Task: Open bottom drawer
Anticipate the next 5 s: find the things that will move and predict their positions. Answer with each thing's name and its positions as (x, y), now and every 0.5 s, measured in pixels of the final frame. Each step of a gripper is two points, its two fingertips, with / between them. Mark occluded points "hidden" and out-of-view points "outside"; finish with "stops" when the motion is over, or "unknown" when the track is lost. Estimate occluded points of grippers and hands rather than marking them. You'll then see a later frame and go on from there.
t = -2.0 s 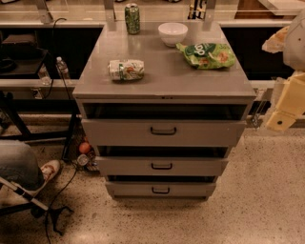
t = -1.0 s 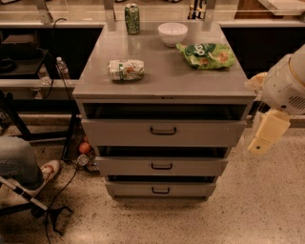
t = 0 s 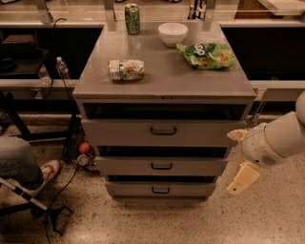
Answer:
robot gripper with yellow fingers: (228, 135)/(228, 193) (226, 139)/(226, 196) (223, 152)/(224, 208) (218, 167)/(221, 217) (214, 179)/(217, 225) (208, 188)/(210, 232) (205, 192)/(208, 234) (199, 193)/(200, 234) (195, 193)/(194, 233) (191, 193)/(191, 232) (191, 189)/(191, 228)

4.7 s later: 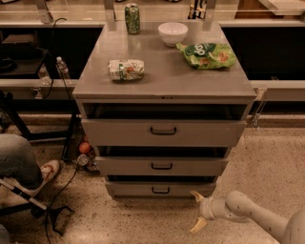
grey drawer with black handle: (161, 187) (161, 187) (161, 187) (161, 187) (161, 187) (161, 187) (160, 188) (160, 189) (160, 190) (160, 191) (160, 194)
robot gripper with yellow fingers: (191, 192)/(191, 232) (191, 187)/(191, 227) (190, 183)/(191, 222) (189, 180)/(190, 216) (189, 179)/(189, 209) (188, 179)/(187, 203) (188, 181)/(187, 198) (188, 184)/(188, 196) (189, 185)/(189, 198) (191, 188)/(191, 201) (193, 194)/(193, 207)

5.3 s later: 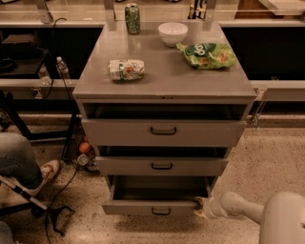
robot gripper with yellow fingers: (195, 198)/(194, 212) (195, 200)/(195, 214) (196, 201)/(195, 215) (196, 203)/(195, 217) (196, 204)/(195, 218) (197, 207)/(196, 222) (197, 208)/(196, 222) (197, 208)/(196, 222) (197, 208)/(196, 222) (197, 208)/(196, 228) (198, 205)/(198, 239)

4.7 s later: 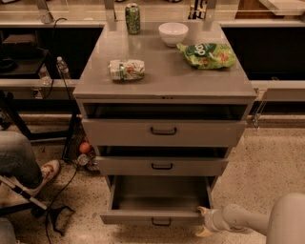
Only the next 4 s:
grey drawer with black handle: (160, 201) (160, 201) (160, 201) (160, 201) (160, 203) (159, 205) (159, 206) stops
robot gripper with yellow fingers: (197, 208)/(196, 234) (199, 203)/(200, 242) (199, 204)/(199, 242) (199, 208)/(197, 237) (199, 213)/(198, 229) (199, 216)/(198, 231) (199, 218)/(198, 234) (200, 220)/(199, 236) (201, 222)/(199, 237)

